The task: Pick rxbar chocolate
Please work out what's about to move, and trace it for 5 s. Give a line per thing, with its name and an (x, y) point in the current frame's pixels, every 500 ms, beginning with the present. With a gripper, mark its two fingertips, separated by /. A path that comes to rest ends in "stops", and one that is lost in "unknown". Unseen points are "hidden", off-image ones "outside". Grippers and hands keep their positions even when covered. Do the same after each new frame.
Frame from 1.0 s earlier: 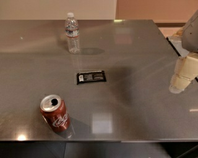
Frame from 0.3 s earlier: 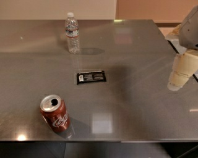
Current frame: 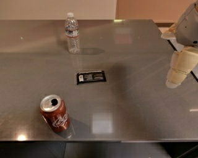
robot gripper: (170, 85)/(162, 36) (155, 81)/(148, 36) (132, 80)/(130, 40) (117, 80)/(116, 43) (106, 80)/(105, 46) (104, 83)/(102, 49) (102, 85)/(99, 53) (98, 87)/(95, 55) (95, 88)/(92, 57) (93, 88)/(90, 61) (93, 86)/(91, 65)

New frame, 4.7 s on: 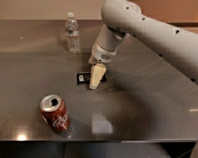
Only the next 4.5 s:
black rxbar chocolate bar: (92, 77) (92, 77) (93, 77) (93, 77) (93, 77) (96, 73) (102, 61) (105, 44) (108, 42) (110, 45)
robot gripper: (93, 87)/(90, 62) (93, 85)/(91, 66) (93, 82)/(92, 69) (94, 81)/(92, 71) (94, 81)/(92, 71) (96, 77)/(95, 67) (103, 65)/(101, 56) (107, 48)/(104, 39) (110, 46)/(106, 36) (113, 50)/(108, 39)

